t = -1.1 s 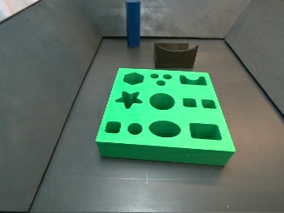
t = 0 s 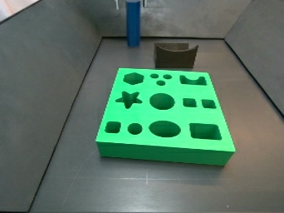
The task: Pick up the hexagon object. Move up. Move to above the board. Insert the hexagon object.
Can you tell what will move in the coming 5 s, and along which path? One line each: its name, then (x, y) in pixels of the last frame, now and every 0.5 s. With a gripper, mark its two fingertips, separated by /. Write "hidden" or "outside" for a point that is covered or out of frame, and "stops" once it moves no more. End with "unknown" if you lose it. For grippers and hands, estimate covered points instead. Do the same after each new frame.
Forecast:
blue hexagonal peg: (133, 23) (131, 23) (131, 24) (130, 24) (131, 17) (125, 9) (119, 3) (118, 2) (117, 2) (120, 3) (126, 5)
gripper: (144, 7)/(120, 9) (138, 13)/(125, 14) (136, 14)/(126, 15) (136, 14)/(125, 15) (136, 3)/(125, 4) outside outside outside outside outside outside

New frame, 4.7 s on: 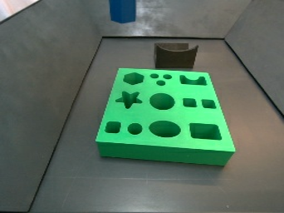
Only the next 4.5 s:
blue hexagonal peg: (122, 4) (129, 5) (127, 6) (126, 10) (135, 17) (135, 27) (134, 37) (134, 44) (136, 48) (140, 57)
gripper: outside outside outside outside outside (152, 8)/(133, 6) (150, 32)/(131, 31) (145, 32)/(128, 30) (146, 33)/(129, 31) (153, 50)/(136, 49)

